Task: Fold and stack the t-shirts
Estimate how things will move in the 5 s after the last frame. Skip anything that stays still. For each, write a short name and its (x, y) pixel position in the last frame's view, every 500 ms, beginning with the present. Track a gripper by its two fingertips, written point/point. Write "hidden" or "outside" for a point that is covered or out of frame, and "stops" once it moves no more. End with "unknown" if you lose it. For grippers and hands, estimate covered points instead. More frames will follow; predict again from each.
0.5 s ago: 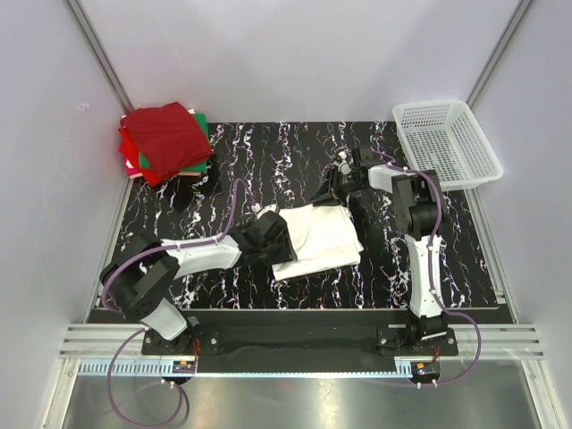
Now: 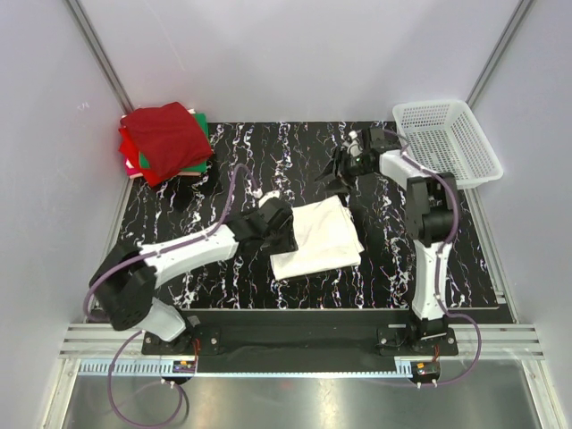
folded white t-shirt: (316, 239) (316, 239) (316, 239) (318, 238) (327, 246) (299, 226) (266, 195) (243, 174) (209, 137) (194, 130) (183, 124)
robot's left gripper: (283, 249)/(296, 247) (254, 251)/(276, 247) (251, 237)/(273, 232) (283, 224)/(293, 220) (295, 231)/(295, 231) (273, 207)/(273, 207) (249, 170)/(249, 170) (230, 145)/(230, 145) (203, 109)/(203, 109) (182, 100)/(182, 100) (156, 86)/(156, 85)
robot's right gripper: (316, 182)/(324, 189) (338, 209)/(351, 217) (323, 275)/(339, 280) (320, 270)/(336, 276) (323, 265)/(336, 268) (326, 266)/(340, 269) (326, 266)/(340, 269) (325, 266)/(340, 269) (324, 266)/(339, 270) stops

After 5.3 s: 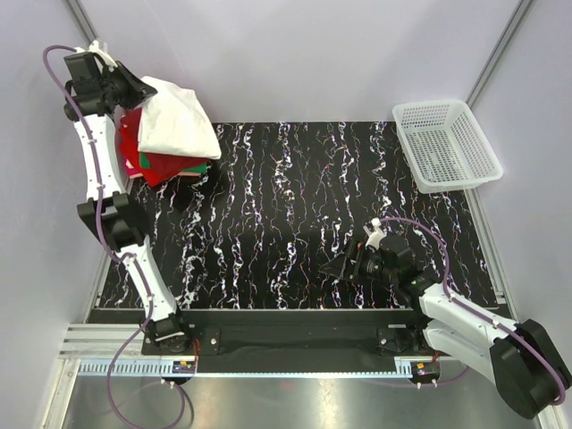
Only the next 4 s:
folded white t-shirt: (176, 121) (173, 126) (170, 132) stops
robot's left gripper: (153, 91)/(154, 90) (136, 103)/(138, 102) (120, 126)/(127, 120) (114, 144)/(133, 125) (84, 154)/(105, 129) (120, 181)/(144, 159) (157, 204)/(183, 190) (151, 228)/(178, 215) (146, 225)/(173, 213)

